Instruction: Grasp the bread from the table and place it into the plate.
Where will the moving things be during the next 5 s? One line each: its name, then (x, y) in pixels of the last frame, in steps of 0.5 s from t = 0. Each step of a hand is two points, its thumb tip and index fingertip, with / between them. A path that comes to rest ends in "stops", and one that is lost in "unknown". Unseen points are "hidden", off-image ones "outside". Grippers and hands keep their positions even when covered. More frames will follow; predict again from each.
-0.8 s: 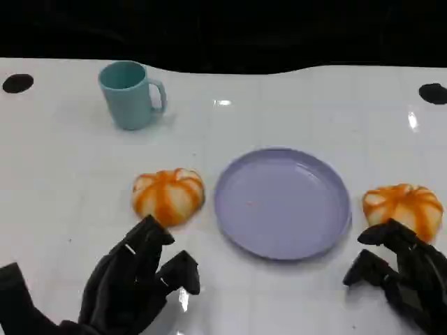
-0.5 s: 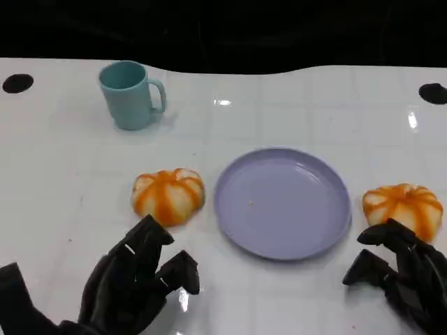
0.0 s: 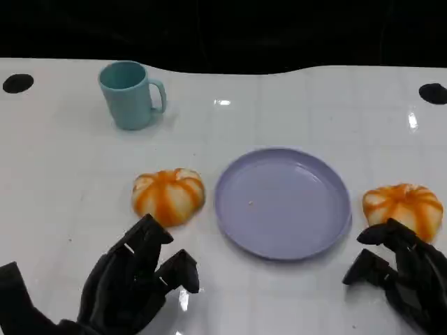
orange striped bread bun: (168, 197) (168, 197) (168, 197) (168, 197) (168, 197) (169, 196) (170, 195) (169, 184) (183, 160) (218, 151) (256, 161)
left robot hand: (194, 290)/(171, 239) (210, 234)/(200, 185) (198, 238)/(201, 163) (185, 236)/(200, 156) (175, 229)/(194, 157) (170, 223)/(188, 162) (168, 218)/(184, 171) (166, 206)/(177, 164) (179, 186)/(187, 142) (210, 180)/(223, 132) (242, 190)/(262, 141)

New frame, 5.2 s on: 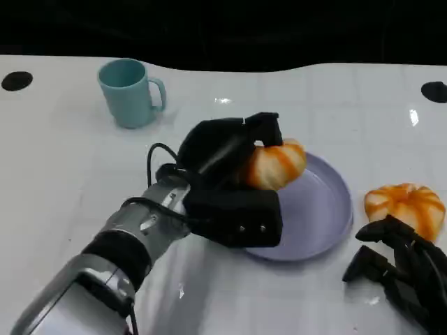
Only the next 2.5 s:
orange striped bread bun: (271, 165) (284, 179) (282, 209) (281, 214) stops
left robot hand: (255, 194)/(278, 145) (265, 202)/(298, 161) (258, 206)/(295, 144) (249, 192)/(291, 128) (235, 208)/(248, 148) (222, 224)/(206, 169)

